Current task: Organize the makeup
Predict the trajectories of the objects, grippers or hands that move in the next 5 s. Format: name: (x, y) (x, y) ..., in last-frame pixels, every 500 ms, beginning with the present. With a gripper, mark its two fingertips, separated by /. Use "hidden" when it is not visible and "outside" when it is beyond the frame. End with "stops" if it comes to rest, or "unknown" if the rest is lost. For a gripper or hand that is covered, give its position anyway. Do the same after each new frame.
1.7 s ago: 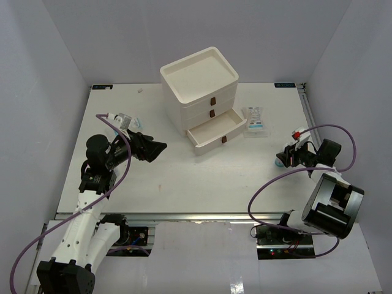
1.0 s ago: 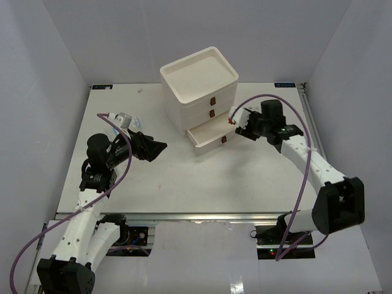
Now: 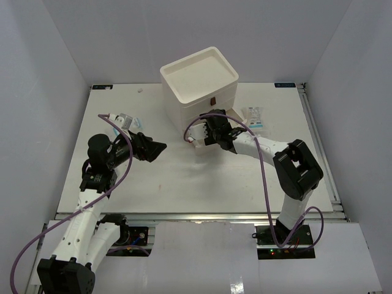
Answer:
robot's left gripper: (152, 138)/(166, 144) (142, 147)/(157, 145) (125, 177)/(139, 164) (111, 174)/(126, 161) (105, 165)/(120, 154) (106, 161)/(114, 155) (115, 156)/(125, 150) (171, 147)/(180, 149) (204, 132)/(213, 139) (209, 124)/(216, 132) (210, 117)/(222, 132)
robot's right gripper: (221, 129)/(218, 112) (217, 140)/(221, 119) (218, 169)/(219, 150) (220, 168)/(220, 148) (221, 166)/(222, 147) (221, 165)/(223, 146) (223, 164)/(224, 145) (231, 157)/(235, 138) (248, 149)/(255, 131) (253, 149)/(260, 132) (255, 149)/(262, 132)

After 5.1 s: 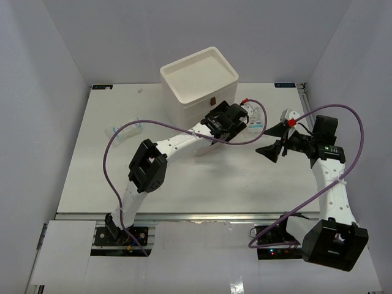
white drawer with brown handle: (216, 131) (216, 131) (216, 131) (216, 131) (216, 131) (210, 125) stops
robot's left gripper: (212, 115)/(225, 130) (223, 115)/(230, 121) (200, 75)/(209, 83) (204, 86)/(212, 93) (209, 92)/(211, 94) (209, 92)/(212, 94) (208, 90)/(213, 94) (189, 72)/(206, 79) (141, 100)/(161, 104) (133, 134)/(153, 136) (131, 134)/(151, 136)
robot's right gripper: (256, 149)/(263, 132) (256, 149)/(263, 134) (240, 165)/(239, 158) (231, 157)/(230, 155) (228, 151)/(228, 149) (212, 130)/(212, 128) (213, 134)/(215, 126) (244, 116)/(256, 108) (254, 113)/(267, 113) (257, 115)/(258, 115) (254, 118)/(255, 118)

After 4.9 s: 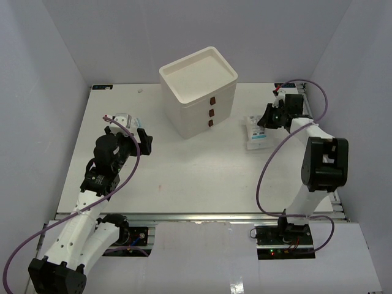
white and blue cotton pad packet: (258, 132) (237, 91) (213, 58) (205, 66) stops
white and blue cotton pad packet: (126, 130) (126, 130) (126, 130) (126, 130) (126, 130) (125, 129) (123, 126) (122, 125) (121, 124) (129, 86) (166, 66)
robot's left gripper: (130, 134)/(151, 136) (131, 134)/(151, 136) (133, 136)/(153, 138) (133, 137)/(153, 138) (130, 146)/(143, 134) (127, 143)/(129, 129) (125, 139)/(126, 127) (123, 137)/(122, 121) (121, 125)/(121, 125) (126, 91)/(126, 91) (182, 68)/(182, 68)
robot's right gripper: (258, 123)/(259, 123) (243, 98)/(243, 98) (213, 55)/(215, 54) (206, 67)/(223, 56) (225, 113)/(240, 95) (229, 146)/(236, 126) (230, 146)/(237, 126) (231, 146)/(237, 127) (232, 145)/(239, 125) (233, 144)/(241, 125) (236, 143)/(244, 124)

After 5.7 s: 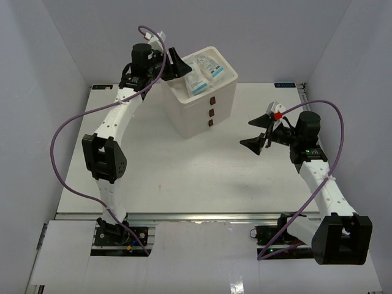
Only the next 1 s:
robot's left gripper: (181, 70)/(191, 68) (155, 97)/(172, 102) (152, 132)/(168, 141)
robot's right gripper: (240, 140)/(248, 122) (249, 135)/(261, 122) (260, 140)/(277, 133)

